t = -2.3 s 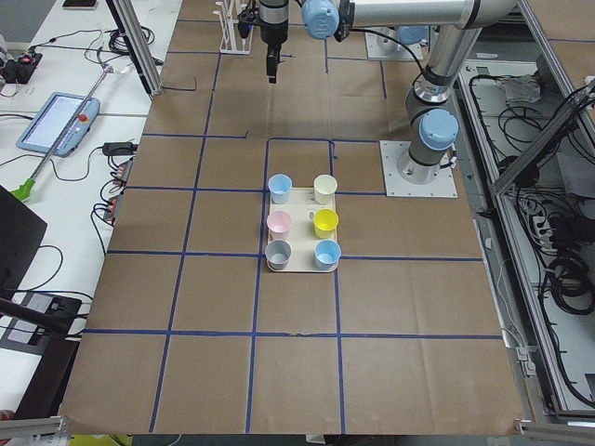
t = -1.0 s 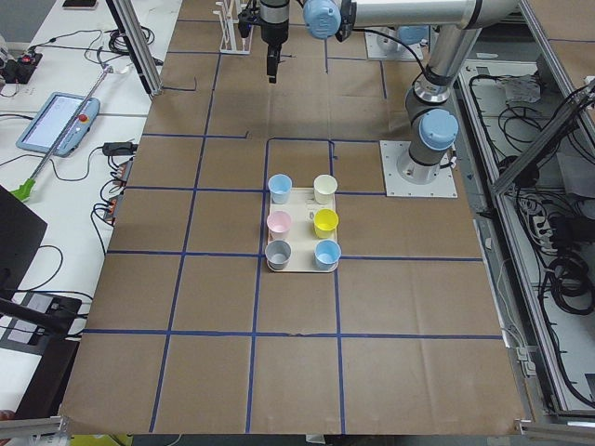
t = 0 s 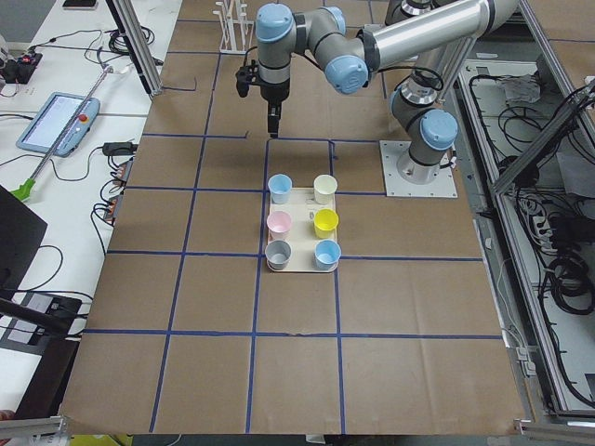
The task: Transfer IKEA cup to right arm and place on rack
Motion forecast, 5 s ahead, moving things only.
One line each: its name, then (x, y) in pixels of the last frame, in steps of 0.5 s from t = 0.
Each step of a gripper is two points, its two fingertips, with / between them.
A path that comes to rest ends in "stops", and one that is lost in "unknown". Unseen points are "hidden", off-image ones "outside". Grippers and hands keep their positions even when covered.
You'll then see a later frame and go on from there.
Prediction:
light blue cup: (280, 189) (280, 189) (280, 189) (280, 189) (281, 190) (282, 191) (278, 190) (266, 167) (252, 131) (238, 96) (236, 76)
robot's left gripper: (275, 138)/(277, 116) (278, 154)/(280, 132) (277, 171)/(279, 150) (279, 183)/(281, 162) (283, 187)/(285, 167) (285, 189)/(286, 175) (282, 183)/(282, 182) (269, 167)/(269, 166) (254, 123)/(254, 122) (242, 82)/(243, 82) (234, 68)/(234, 68)

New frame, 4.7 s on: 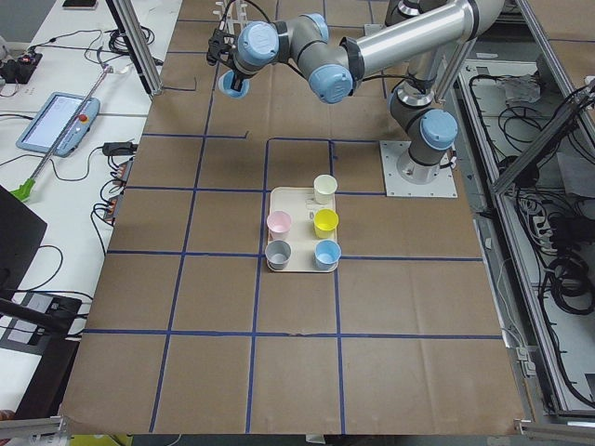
light blue cup: (233, 85) (238, 72) (242, 60) (246, 49) (252, 42) (259, 36) stops
robot's left gripper: (239, 76)/(239, 75) (233, 66)/(234, 65) (242, 57)/(242, 56) (257, 44)/(258, 43) (266, 33)/(266, 32) (270, 30)/(271, 29) stops
robot's right gripper: outside outside outside/(270, 7) outside/(275, 8) outside/(272, 18) (260, 8)/(271, 29) (257, 12)/(268, 33) (253, 18)/(264, 38) (249, 20)/(261, 40) (248, 24)/(260, 44) (248, 25)/(260, 45)

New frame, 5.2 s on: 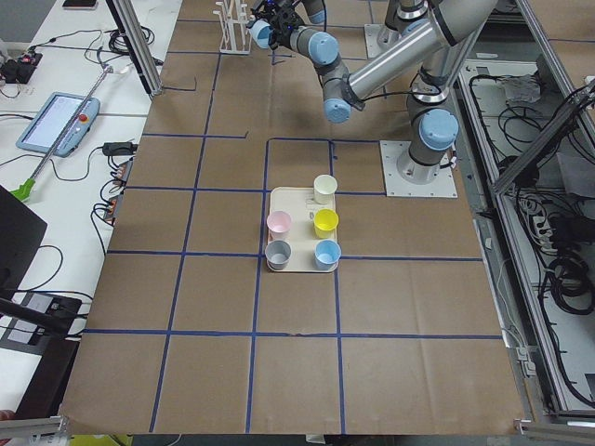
light blue cup: (262, 34) (262, 34) (261, 32) (260, 30) (256, 26) (244, 16) hidden hidden hidden hidden (213, 3)
robot's left gripper: (271, 29)/(272, 28) (271, 29)/(271, 28) (264, 33)/(277, 19) (263, 43)/(279, 23) (262, 61)/(276, 38) (249, 81)/(259, 56) (247, 95)/(250, 71) (259, 88)/(259, 67) (277, 81)/(276, 61) (282, 83)/(282, 64) (298, 113)/(296, 92)
robot's right gripper: (249, 28)/(259, 45) (250, 30)/(258, 45) (250, 31)/(258, 44) (249, 30)/(257, 43) (242, 22)/(247, 34) (225, 3)/(226, 7) outside outside outside outside outside

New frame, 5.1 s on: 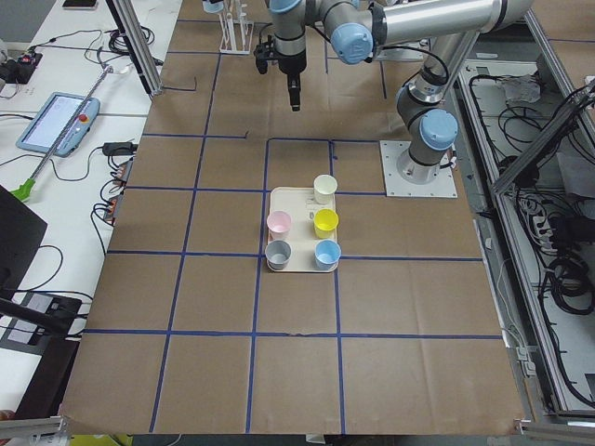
light blue cup: (213, 3) (215, 10) (216, 17) stops
cream cup: (324, 189) (324, 189) (324, 189) (324, 189) (324, 189) (324, 189) (320, 184) (311, 173) (302, 162) (275, 138) (245, 111)
robot's left gripper: (303, 123)/(302, 101) (323, 157)/(321, 134) (330, 165)/(328, 141) (329, 178)/(326, 155) (328, 186)/(326, 165) (326, 192)/(324, 171) (326, 189)/(325, 177) (317, 182)/(317, 181) (302, 157)/(302, 156) (274, 117)/(274, 116) (238, 96)/(239, 95)
robot's right gripper: outside (204, 5)/outside (206, 8)/outside (204, 3)/outside outside outside outside outside/(245, 1) stops

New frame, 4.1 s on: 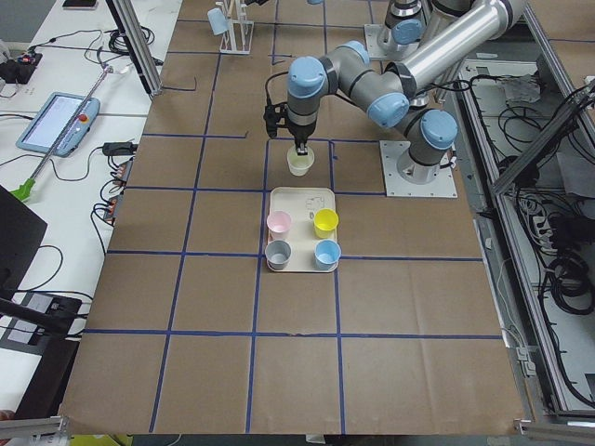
cream cup: (300, 161) (270, 134) (240, 107) (213, 81) (217, 66) (223, 51) (235, 39) (238, 36) stops
robot's left gripper: (299, 151)/(299, 150) (269, 112)/(269, 112) (234, 92)/(234, 91) (218, 71)/(219, 71) (223, 55)/(223, 54) (235, 46)/(236, 46) (245, 34)/(246, 34) (248, 32)/(248, 32) stops
robot's right gripper: outside/(246, 3) outside/(246, 4) outside/(246, 4) outside/(247, 5) outside/(248, 8) outside/(251, 11) outside/(254, 19) (246, 9)/(257, 30) (243, 15)/(256, 36) (238, 20)/(251, 42) (233, 24)/(247, 45)

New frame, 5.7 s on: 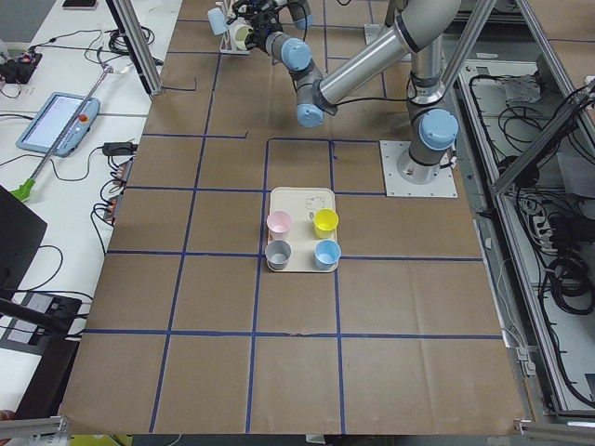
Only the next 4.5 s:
cream cup: (242, 35) (242, 35) (242, 35) (238, 30) (235, 25) (231, 19) (222, 3) hidden hidden hidden
robot's left gripper: (251, 32)/(251, 31) (251, 31)/(252, 31) (248, 33)/(254, 29) (243, 38)/(260, 25) (242, 51)/(262, 35) (230, 69)/(246, 50) (219, 87)/(228, 65) (239, 93)/(244, 73) (266, 89)/(268, 70) (275, 87)/(276, 67)
robot's right gripper: (229, 25)/(243, 47) (230, 31)/(240, 46) (230, 31)/(240, 46) (230, 30)/(240, 46) (228, 27)/(238, 43) (216, 8)/(223, 22) outside outside outside outside

